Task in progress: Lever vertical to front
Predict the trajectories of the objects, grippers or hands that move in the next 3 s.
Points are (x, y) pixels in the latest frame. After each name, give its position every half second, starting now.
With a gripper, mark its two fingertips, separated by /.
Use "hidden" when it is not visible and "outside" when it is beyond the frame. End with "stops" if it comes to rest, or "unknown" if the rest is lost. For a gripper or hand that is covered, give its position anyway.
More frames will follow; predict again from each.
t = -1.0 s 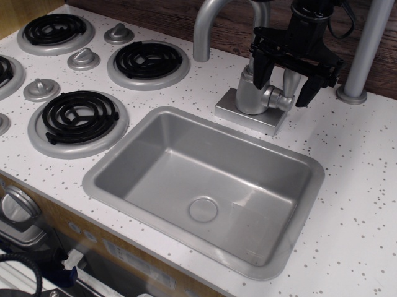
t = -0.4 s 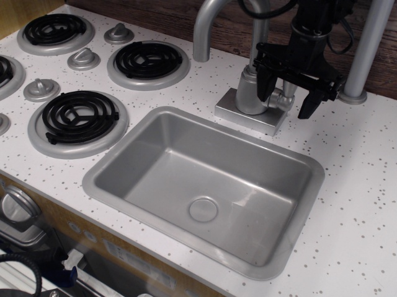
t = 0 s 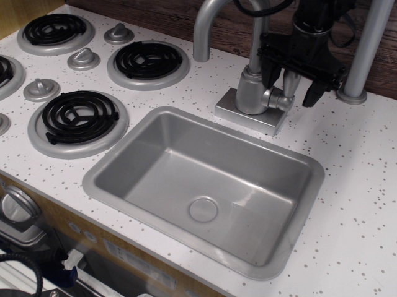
silver faucet lever: (290, 85) (289, 85) (288, 86) (284, 97) (279, 109) (278, 111) (277, 114)
black robot gripper: (267, 87)/(307, 105) (272, 80)/(309, 98) (275, 81)/(298, 92) (268, 100)/(291, 109) (262, 119)/(284, 126) (255, 123)/(284, 133) (249, 127)/(284, 139)

